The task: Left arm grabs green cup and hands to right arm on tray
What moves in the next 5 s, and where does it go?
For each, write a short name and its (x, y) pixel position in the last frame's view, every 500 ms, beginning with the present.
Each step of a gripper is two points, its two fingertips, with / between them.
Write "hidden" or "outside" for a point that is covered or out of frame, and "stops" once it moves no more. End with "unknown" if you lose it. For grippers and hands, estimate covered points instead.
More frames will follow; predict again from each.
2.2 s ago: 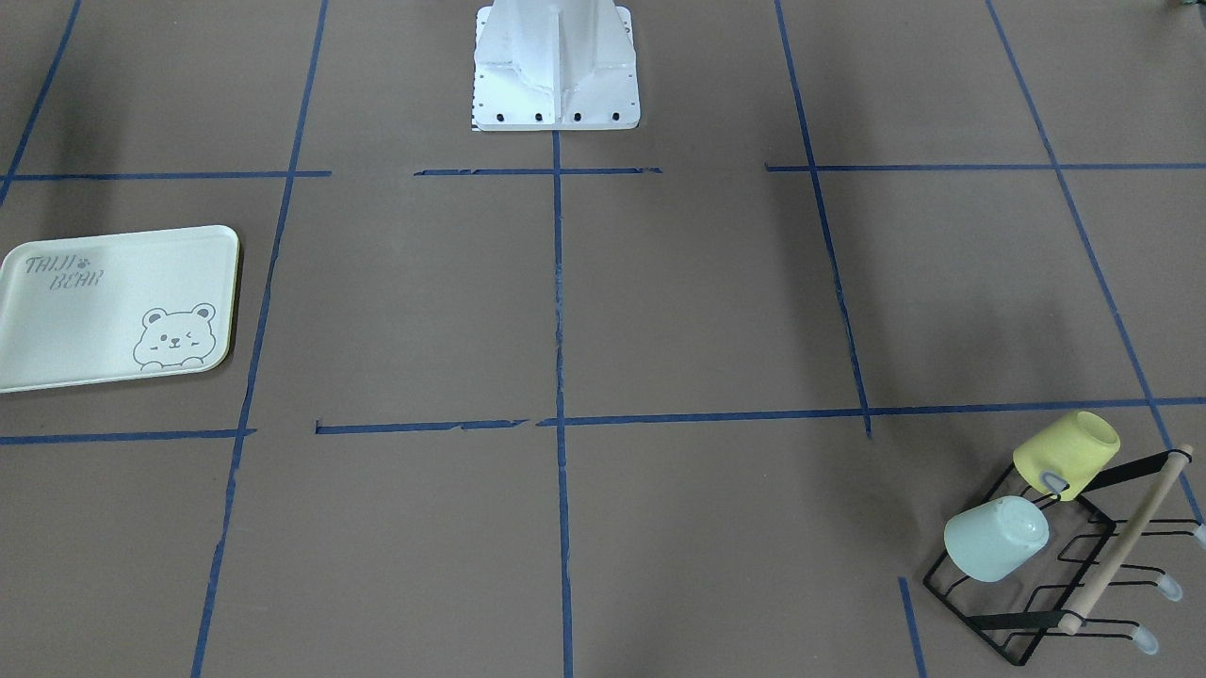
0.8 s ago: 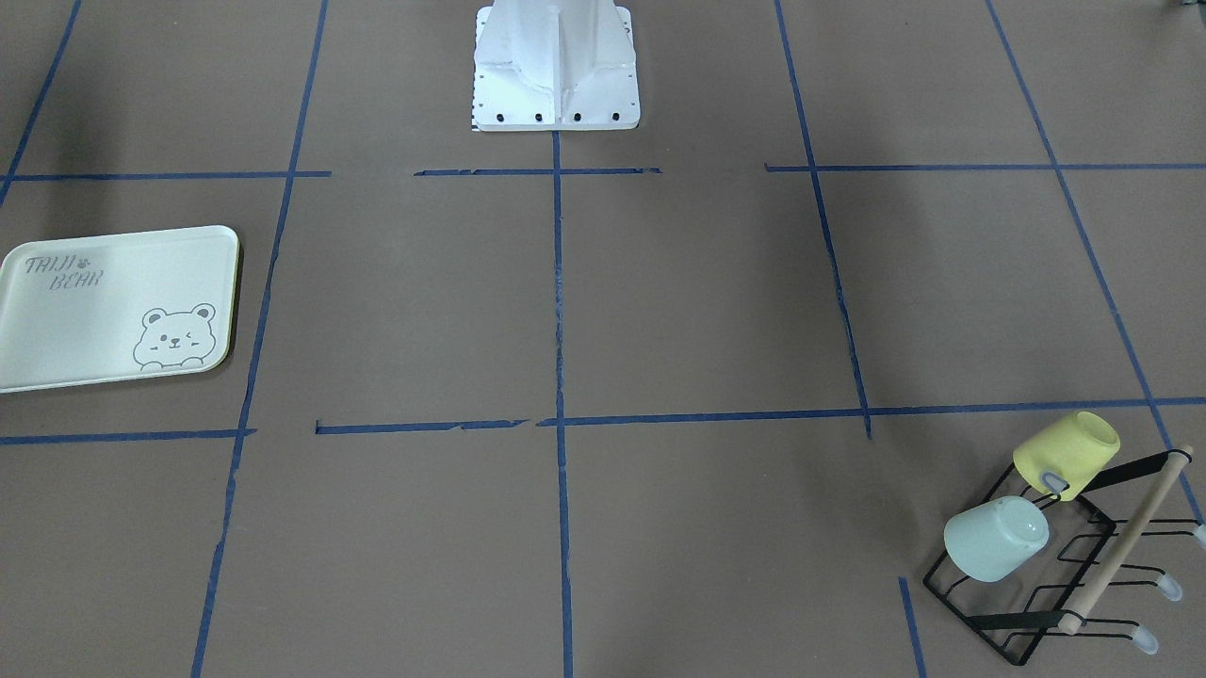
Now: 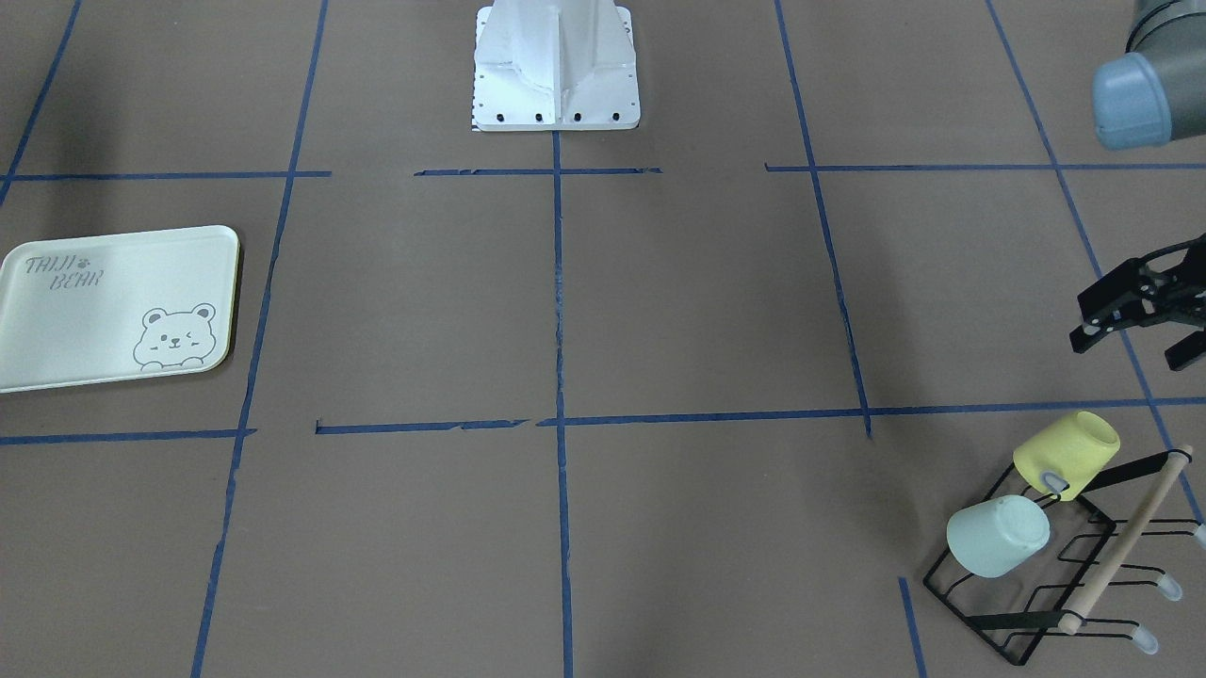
pale green cup: (997, 537) (997, 537) (997, 537) (997, 537) (997, 537) (998, 540) (1015, 542) (1036, 524) (1052, 457) (1018, 392) (894, 328)
robot's left gripper: (1169, 360)/(1079, 344) (1129, 492)/(1037, 482) (1075, 536)/(986, 530) (1059, 541)/(973, 536) (1042, 537)/(958, 532) (1034, 538)/(964, 534) (1053, 545)/(992, 542) (1110, 505)/(1046, 500) (1129, 435)/(1070, 429) (1027, 398)/(983, 392) (901, 347)/(873, 339)
robot's right gripper: outside outside outside outside outside outside outside outside outside (25, 241)/outside (185, 224)/(132, 248)

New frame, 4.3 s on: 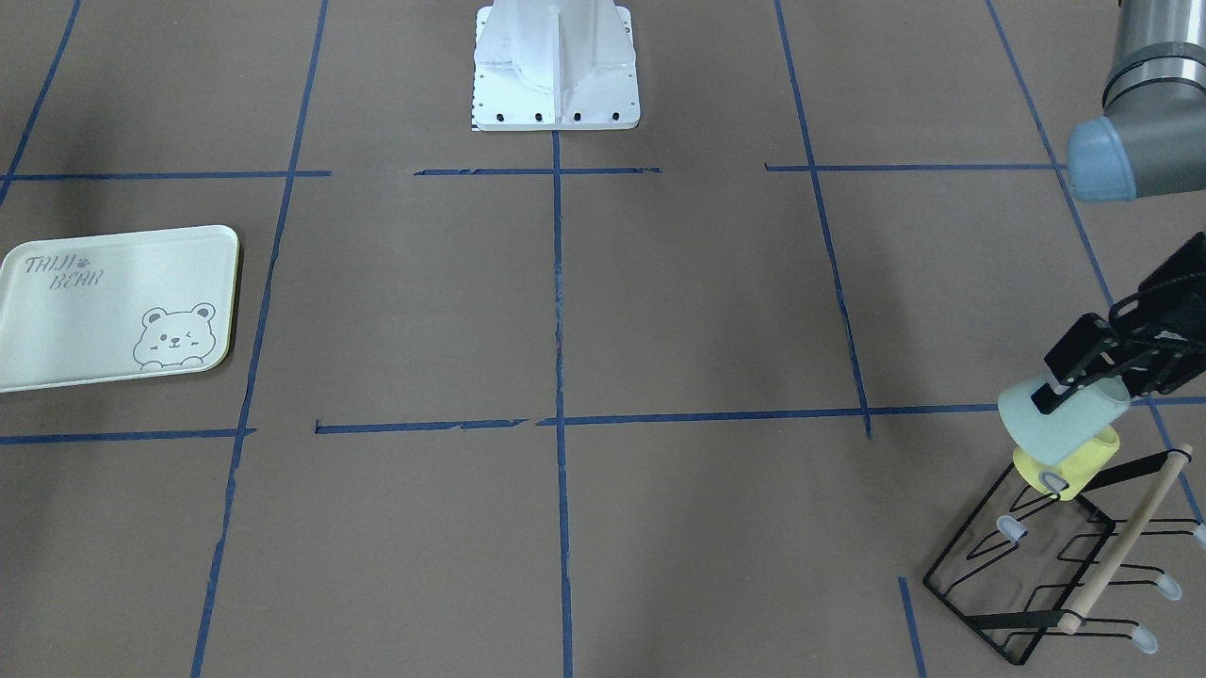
pale green cup: (1063, 414) (938, 350) (813, 287) (726, 222) (678, 156) (630, 90) (621, 89) (616, 90) stops
robot's left gripper: (1072, 410)/(1022, 405) (946, 367)/(913, 361) (814, 299)/(792, 289) (727, 226)/(712, 208) (669, 156)/(661, 127) (627, 110)/(623, 78) (618, 108)/(614, 79) (611, 111)/(607, 83) stops
robot's right gripper: outside (127, 234)/(67, 256) (306, 191)/(265, 223) (407, 108)/(389, 158) (480, 60)/(483, 122) (516, 46)/(522, 110) (555, 58)/(556, 117) (571, 61)/(569, 118) (580, 58)/(577, 110) (588, 63)/(585, 99) (590, 69)/(589, 91)

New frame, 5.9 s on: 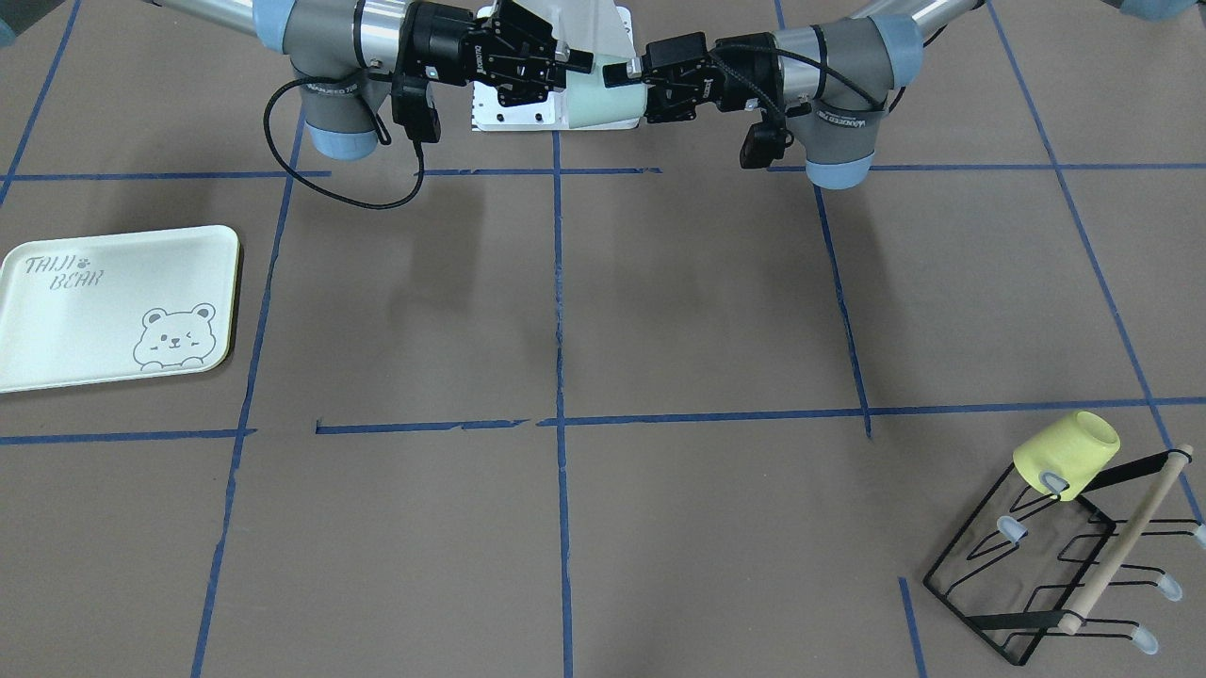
pale green cup: (605, 92) (605, 92) (605, 92) (604, 96) (599, 111) (595, 127) (553, 166) (495, 214) (410, 255) (212, 269) (101, 281)
robot's left gripper: (603, 108)/(600, 81) (603, 111)/(600, 84) (603, 111)/(599, 85) (604, 113)/(600, 85) (611, 127)/(608, 91) (631, 204)/(623, 178) (713, 315)/(681, 314) (827, 342)/(771, 350) (928, 292)/(854, 292) (1098, 247)/(1019, 238) outside/(1184, 173)
robot's right gripper: (592, 67)/(590, 84) (592, 65)/(591, 83) (592, 68)/(591, 83) (592, 75)/(592, 76) (591, 75)/(591, 76) (586, 94)/(586, 96) (564, 182)/(564, 183) (509, 239)/(508, 240) (405, 235)/(404, 235) (252, 256)/(250, 257) (109, 255)/(107, 256)

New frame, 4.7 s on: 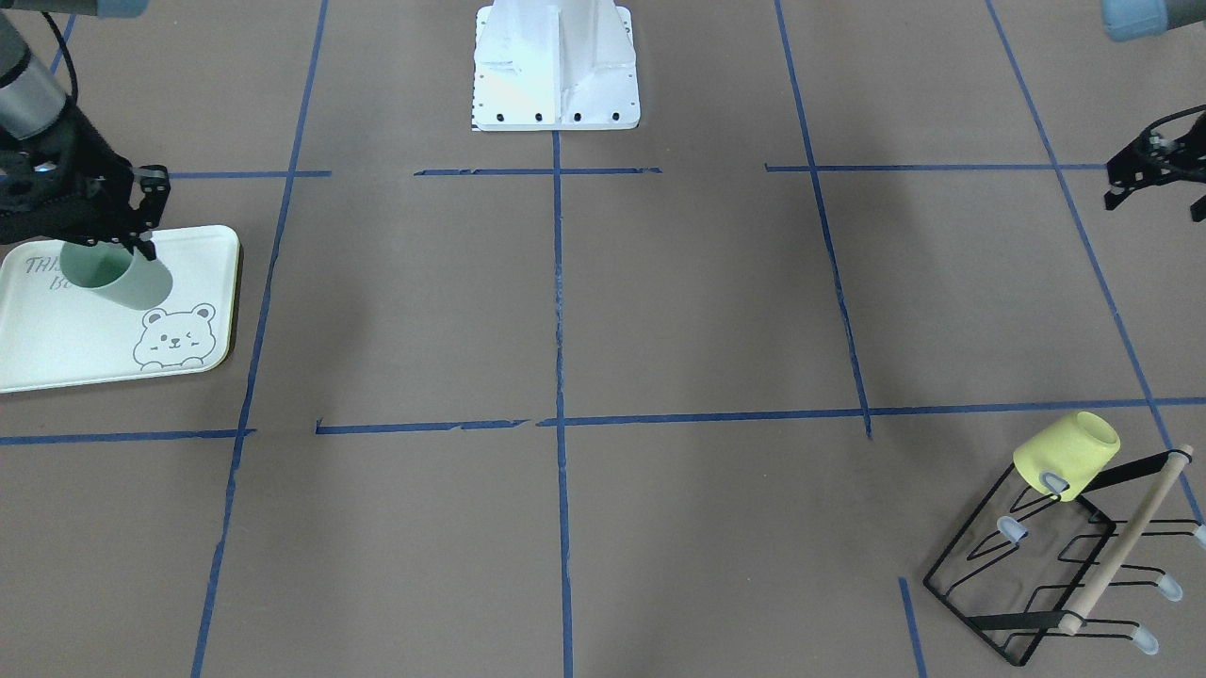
pale green cup: (117, 275) (87, 287) (57, 299) (49, 304) (65, 301) (90, 294) stops
robot's left gripper: (1186, 218)/(1106, 207) outside/(1203, 155) outside/(1204, 147) outside/(1204, 147) outside/(1204, 147) outside/(1204, 148) outside stops
robot's right gripper: (169, 260)/(167, 261) (86, 250)/(84, 251) (76, 284)/(74, 284) (102, 294)/(100, 294) (124, 290)/(122, 290) (142, 287)/(120, 291) (144, 251)/(71, 265) outside outside stops

